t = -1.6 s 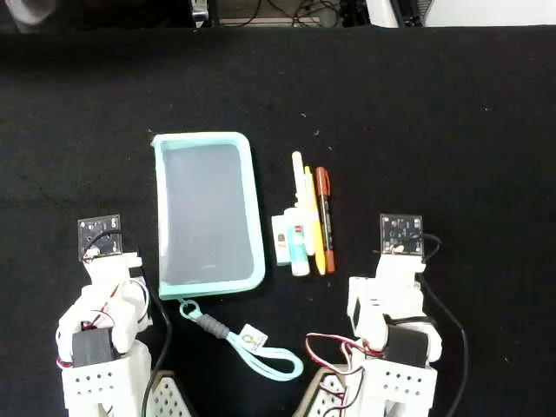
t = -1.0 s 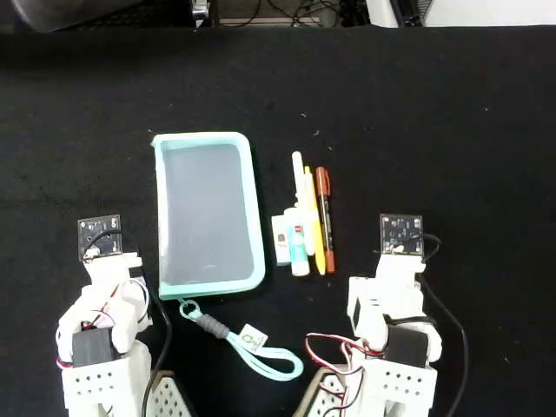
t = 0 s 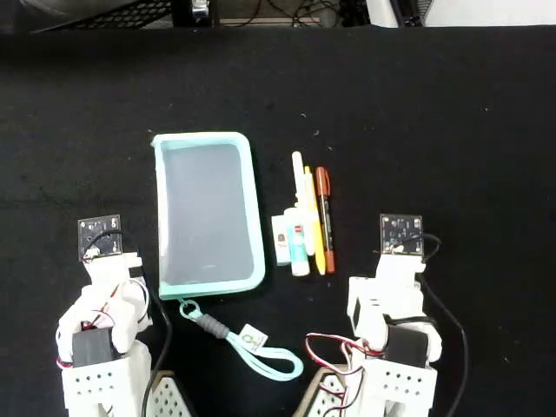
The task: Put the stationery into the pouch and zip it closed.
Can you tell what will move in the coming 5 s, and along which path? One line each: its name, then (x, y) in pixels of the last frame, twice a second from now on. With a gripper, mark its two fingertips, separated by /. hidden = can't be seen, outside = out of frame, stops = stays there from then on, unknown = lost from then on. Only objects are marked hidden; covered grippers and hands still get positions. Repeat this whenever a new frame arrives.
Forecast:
left gripper: (118, 287)/(129, 286) (118, 287)/(129, 286) (118, 287)/(129, 286) (118, 287)/(129, 286) (118, 287)/(129, 286) (118, 287)/(129, 286) (118, 287)/(129, 286) (118, 287)/(129, 286) (118, 287)/(129, 286) (83, 299)/(94, 296) (74, 303)/(84, 299)
right gripper: (382, 287)/(393, 288) (364, 287)/(374, 286) (345, 288)/(355, 285) (316, 292)/(325, 286) (315, 284)/(324, 278) (296, 270)/(307, 260) (257, 290)/(269, 271) (241, 317)/(253, 292) (238, 334)/(251, 306) (235, 338)/(249, 310) (237, 343)/(248, 317)

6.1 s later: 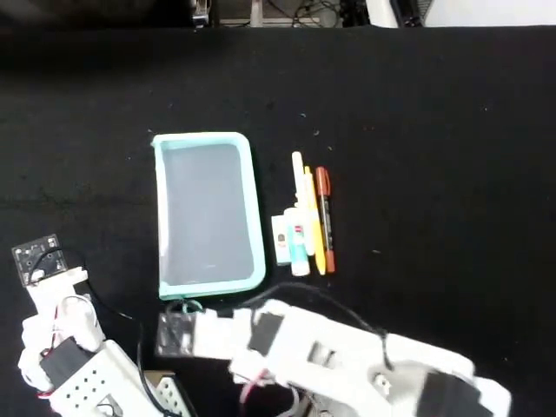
teal mesh zipper pouch: (209, 215) (210, 215) (211, 215) (211, 215) (212, 215) (212, 215) (213, 219) (213, 222) (213, 221) (210, 211) (203, 188)
left gripper: (71, 304)/(82, 301) (71, 304)/(82, 301) (71, 304)/(82, 301) (71, 304)/(82, 301) (72, 303)/(83, 300) (73, 302)/(83, 299) (73, 302)/(83, 299) (73, 302)/(83, 299) (74, 301)/(85, 297) (83, 285)/(99, 281) (98, 250)/(129, 244)
right gripper: (242, 355)/(248, 337) (259, 339)/(264, 324) (276, 323)/(280, 312) (293, 307)/(296, 299) (285, 308)/(288, 300) (276, 308)/(281, 301) (284, 311)/(289, 303) (285, 312)/(289, 305) (277, 306)/(281, 299) (268, 283)/(272, 275) (252, 245)/(256, 237)

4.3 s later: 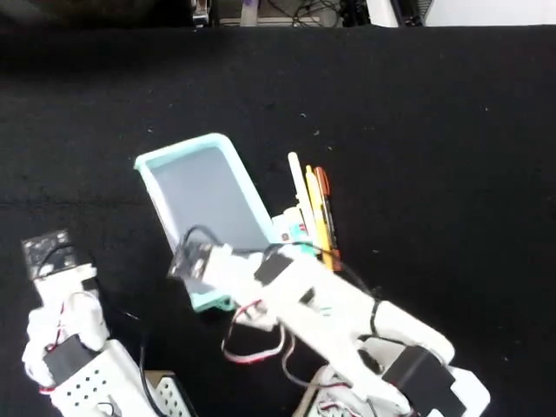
teal mesh zipper pouch: (213, 220) (205, 197) (198, 174) (195, 161) (195, 162) (197, 159) (183, 165) (166, 172) (162, 194) (169, 189) (177, 197)
left gripper: (76, 299)/(87, 295) (92, 264)/(117, 259) (107, 229)/(147, 222) (122, 215)/(170, 207) (132, 212)/(177, 205) (137, 206)/(182, 203) (114, 202)/(144, 200) (84, 198)/(95, 196) (89, 201)/(96, 201) (93, 185)/(101, 185) (99, 168)/(108, 169)
right gripper: (275, 298)/(279, 290) (259, 260)/(263, 252) (242, 222)/(247, 214) (233, 199)/(237, 191) (233, 199)/(237, 191) (232, 198)/(236, 190) (237, 193)/(242, 185) (244, 187)/(248, 179) (251, 191)/(256, 184) (272, 179)/(277, 172) (278, 176)/(283, 169)

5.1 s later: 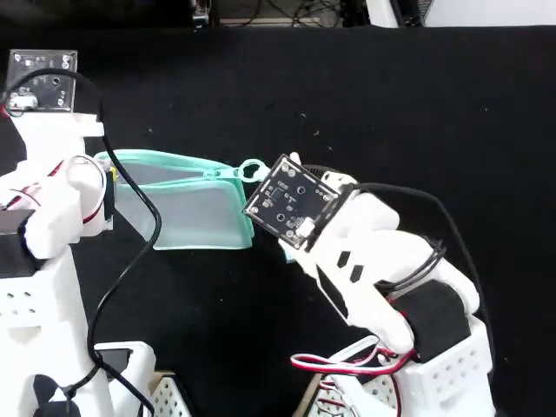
eraser in light blue sleeve: (287, 238) (287, 238) (287, 238) (287, 238) (287, 238) (287, 238) (287, 238) hidden hidden hidden (309, 284)
left gripper: (101, 165)/(109, 166) (109, 172)/(117, 172) (114, 177)/(122, 177) (114, 178)/(122, 178) (115, 182)/(123, 182) stops
right gripper: (278, 176)/(283, 169) (279, 177)/(284, 170) (284, 180)/(297, 170) (298, 188)/(329, 171) (302, 220)/(338, 204) (289, 240)/(320, 222) (283, 251)/(312, 232) (288, 260)/(316, 242) (295, 271)/(323, 255) (301, 288)/(325, 274) (299, 286)/(318, 275)

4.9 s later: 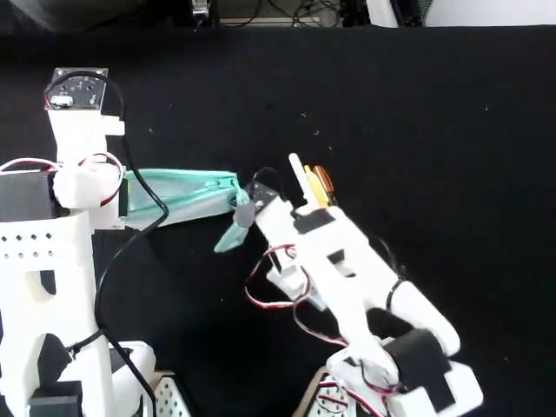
eraser in light blue sleeve: (310, 288) (306, 266) (301, 243) (244, 215) (202, 204) (183, 196) (176, 200) (167, 206) (161, 204) stops
teal and white glue stick: hidden hidden hidden hidden (316, 237) (316, 237) hidden (316, 237) (316, 237) (315, 239) (313, 256)
right gripper: (300, 290)/(319, 279) (296, 270)/(316, 258) (293, 249)/(314, 237) (227, 222)/(248, 199) (182, 211)/(201, 183) (166, 201)/(182, 178) (177, 195)/(199, 163) (253, 177)/(292, 151) (301, 196)/(343, 179) (304, 241)/(339, 224) (301, 260)/(330, 243)

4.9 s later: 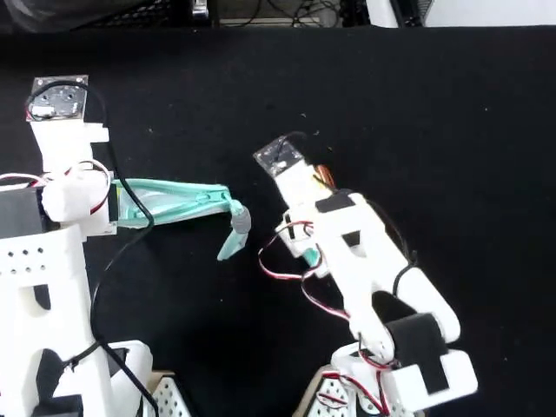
teal mesh zipper pouch: (169, 202) (169, 201) (169, 201) (169, 201) (169, 201) (169, 201) (169, 200) (169, 198) (169, 196) (168, 193) (168, 191)
teal and white glue stick: (309, 248) (327, 288) (324, 288) (323, 281) (323, 247) (255, 226) (188, 216) (153, 199) hidden hidden hidden
right gripper: (298, 254)/(329, 235) (313, 285)/(334, 273) (311, 288)/(330, 277) (310, 280)/(329, 268) (300, 239)/(325, 223) (229, 223)/(253, 199) (166, 221)/(186, 193) (134, 208)/(150, 179) (192, 187)/(225, 145) (263, 195)/(305, 158) (319, 235)/(357, 222)

